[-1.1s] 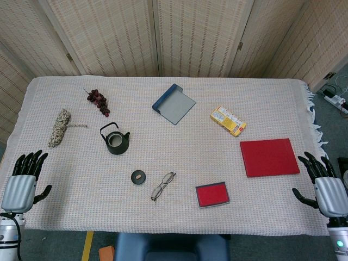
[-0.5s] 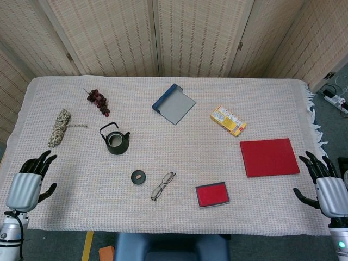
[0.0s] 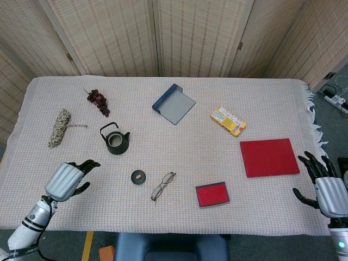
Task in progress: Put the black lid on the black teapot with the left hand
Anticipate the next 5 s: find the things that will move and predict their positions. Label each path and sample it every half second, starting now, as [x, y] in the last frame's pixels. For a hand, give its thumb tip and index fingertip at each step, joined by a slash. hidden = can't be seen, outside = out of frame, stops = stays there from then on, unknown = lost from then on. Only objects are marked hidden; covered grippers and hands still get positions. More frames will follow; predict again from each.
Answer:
black teapot lid: [138, 177] [138, 177] [138, 177] [138, 177] [138, 177] [137, 176] [134, 167] [125, 147] [118, 141] [115, 140] [115, 140]
left hand: [89, 183]/[99, 165] [119, 188]/[134, 172] [132, 184]/[151, 171] [135, 181]/[151, 171] [136, 180]/[148, 171] [135, 178]/[146, 169] [131, 169]/[142, 160] [122, 150]/[133, 140] [117, 144]/[129, 135] [113, 143]/[122, 132] [112, 145]/[123, 127]
right hand: [294, 189]/[299, 157] [295, 189]/[300, 157] [296, 189]/[301, 157] [299, 190]/[304, 158] [299, 191]/[305, 159] [300, 191]/[306, 159] [300, 191]/[306, 159] [300, 191]/[306, 159] stops

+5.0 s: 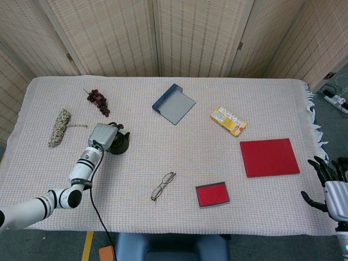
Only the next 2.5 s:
left hand: [112, 145]/[123, 127] [110, 148]/[124, 125] [108, 156]/[122, 132] [107, 160]/[118, 137] [93, 153]/[100, 128] [59, 168]/[61, 142]

